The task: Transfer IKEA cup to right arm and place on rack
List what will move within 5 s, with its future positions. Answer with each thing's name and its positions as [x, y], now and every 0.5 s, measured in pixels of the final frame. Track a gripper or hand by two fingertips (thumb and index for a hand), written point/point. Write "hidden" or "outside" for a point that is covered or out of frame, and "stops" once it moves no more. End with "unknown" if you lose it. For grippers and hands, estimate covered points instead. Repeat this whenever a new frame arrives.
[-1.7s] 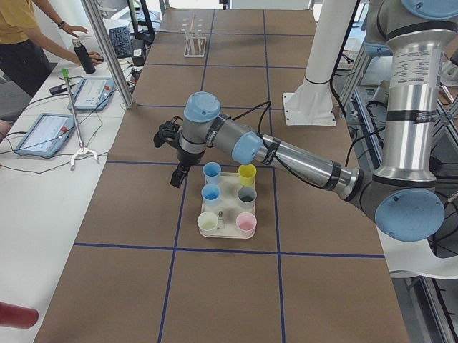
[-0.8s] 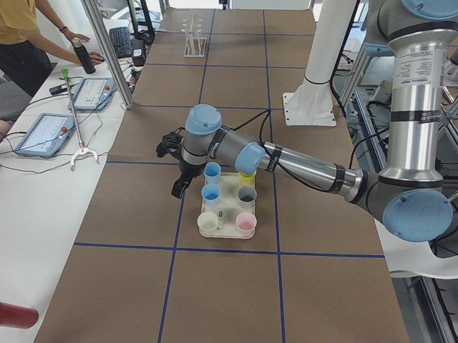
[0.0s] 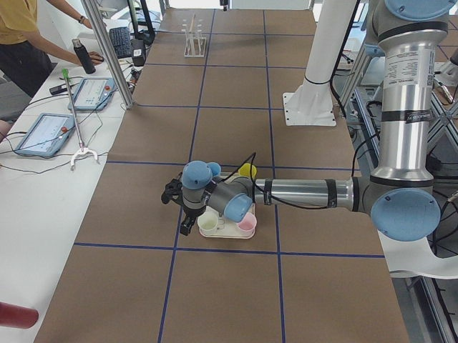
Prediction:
cream cup: [208, 224] [208, 224] [208, 224] hidden hidden [194, 178] [201, 124] [208, 71] [214, 37] [217, 33] [219, 29]
hand on the right: [93, 30]/[99, 29] [103, 31]/[111, 30] [113, 33]/[122, 31] [116, 33]/[125, 31] [116, 34]/[125, 31] [116, 34]/[126, 31] [115, 33]/[126, 31] [115, 33]/[125, 30] [114, 34]/[124, 32] [114, 38]/[122, 37] [114, 41]/[122, 41]
robot's left gripper: [188, 230]/[199, 211] [189, 234]/[200, 215] [194, 238]/[203, 221] [200, 234]/[203, 227] [196, 210]/[197, 209] [183, 183]/[183, 182] [192, 122]/[192, 121] [213, 66]/[213, 65] [221, 44]/[220, 44] [221, 43]/[221, 42] [223, 37]/[223, 37]
robot's right gripper: [227, 12]/[224, 8] [227, 13]/[224, 8] [227, 13]/[223, 9] [227, 13]/[223, 9] [224, 12]/[221, 8] [220, 12]/[217, 8] [211, 15]/[211, 12] [207, 27]/[210, 28] [210, 23]/[216, 32] [218, 13]/[225, 28] [225, 16]/[232, 32]

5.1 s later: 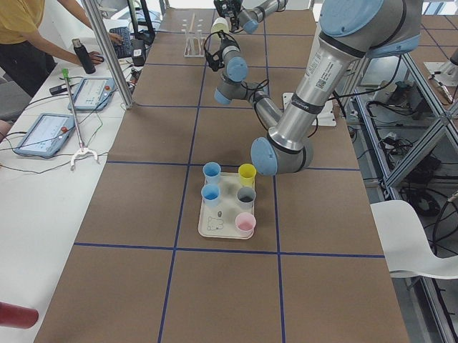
cream cup: [220, 28] [224, 27] [227, 27] [227, 27] [228, 27] [229, 25] [220, 25] [205, 27] [200, 23] stops
reacher tool with green handle: [76, 120] [76, 120] [77, 120] [79, 121] [72, 109] [46, 72] [39, 51] [43, 40] [51, 35] [60, 30] [68, 22]
hand on the left: [99, 56]/[104, 59] [98, 56]/[104, 59] [92, 58]/[95, 64] [80, 63]/[81, 72] [67, 57]/[65, 68] [50, 31]/[48, 39] [45, 17]/[44, 23] [47, 9]/[48, 15] [53, 6]/[55, 12] outside outside
hand on the right: [114, 41]/[122, 41] [91, 44]/[100, 44] [77, 42]/[85, 43] [69, 36]/[75, 37] [65, 32]/[69, 33] [66, 30]/[70, 31] [59, 23]/[63, 22] [47, 11]/[51, 9] [48, 6]/[53, 3] outside outside
robot's left gripper: [224, 37]/[223, 36] [228, 37]/[228, 36] [230, 36]/[230, 36] [231, 35]/[231, 35] [232, 37]/[230, 33] [234, 47]/[226, 30] [225, 54]/[219, 37] [218, 61]/[213, 42] [216, 65]/[212, 46] [216, 68]/[212, 50] [216, 71]/[212, 52]
robot's right gripper: [225, 17]/[233, 33] [225, 17]/[233, 33] [226, 18]/[233, 33] [228, 20]/[233, 32] [228, 20]/[234, 31] [230, 18]/[235, 30] [225, 18]/[229, 29] [209, 27]/[211, 32] [203, 21]/[204, 19] [208, 20]/[209, 16] [208, 23]/[209, 19]

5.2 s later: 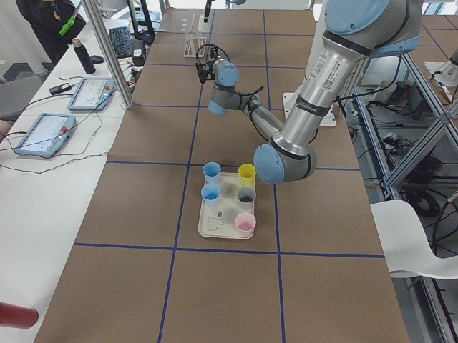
cream cup: [204, 24] [203, 25] [203, 27] [203, 32] stops
reacher tool with green handle: [72, 19] [73, 10] [74, 2] [67, 2] [67, 4] [76, 9] [78, 11] [80, 14] [81, 15] [82, 17] [79, 20]
robot's left gripper: [216, 71]/[212, 52] [216, 70]/[212, 52] [216, 70]/[212, 51] [216, 69]/[212, 50] [204, 93]/[204, 73] [192, 144]/[200, 125] [184, 188]/[196, 172] [183, 203]/[194, 187] [196, 208]/[205, 191] [202, 207]/[209, 192] [208, 201]/[210, 197]
robot's right gripper: [208, 24]/[209, 19] [206, 25]/[207, 20] [206, 28]/[207, 23] [205, 31]/[206, 24] [205, 31]/[207, 25] [209, 37]/[212, 31] stops

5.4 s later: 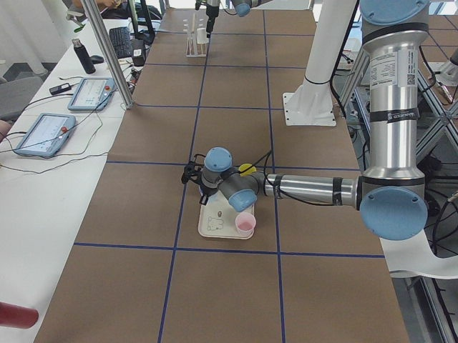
light blue cup: [209, 191] [201, 162] [194, 133] [202, 96] [210, 60] [214, 39] [213, 33] [216, 31] [220, 30] stops
robot's left gripper: [206, 198]/[206, 197] [198, 192]/[199, 192] [197, 137]/[197, 136] [211, 82]/[211, 81] [222, 56]/[222, 55] [218, 47]/[217, 46] [216, 42]/[216, 42] [222, 41]/[222, 41] [225, 39]/[225, 39] stops
robot's right gripper: [211, 40]/[213, 33] [210, 39]/[213, 33] [209, 42]/[213, 37] [210, 43]/[216, 42] [216, 28]/[223, 35] [216, 14]/[225, 29] [216, 13]/[223, 30] [218, 16]/[225, 34] [222, 19]/[229, 37] [222, 20]/[229, 38] [223, 23]/[229, 38]

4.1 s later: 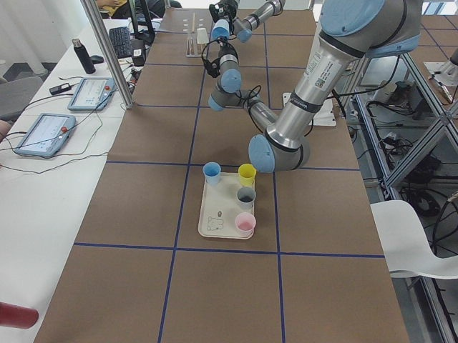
light blue cup: [220, 29] [222, 29] [223, 29] [224, 29] [224, 29] [214, 30] [204, 31] [201, 21] [203, 13] [205, 10] [203, 14]
robot's left gripper: [225, 39]/[225, 39] [226, 39]/[226, 38] [227, 38]/[227, 38] [228, 38]/[228, 37] [230, 44]/[223, 33] [224, 53]/[217, 40] [216, 57]/[210, 43] [212, 62]/[207, 48] [212, 65]/[206, 51] [212, 67]/[205, 50] [211, 70]/[205, 52]
robot's right gripper: [222, 20]/[229, 37] [222, 21]/[229, 38] [223, 24]/[229, 37] [224, 23]/[229, 36] [225, 22]/[229, 35] [221, 21]/[225, 34] [207, 26]/[211, 34] [200, 18]/[204, 21] [207, 11]/[208, 9] [208, 11]/[208, 6] [204, 16]/[204, 11]

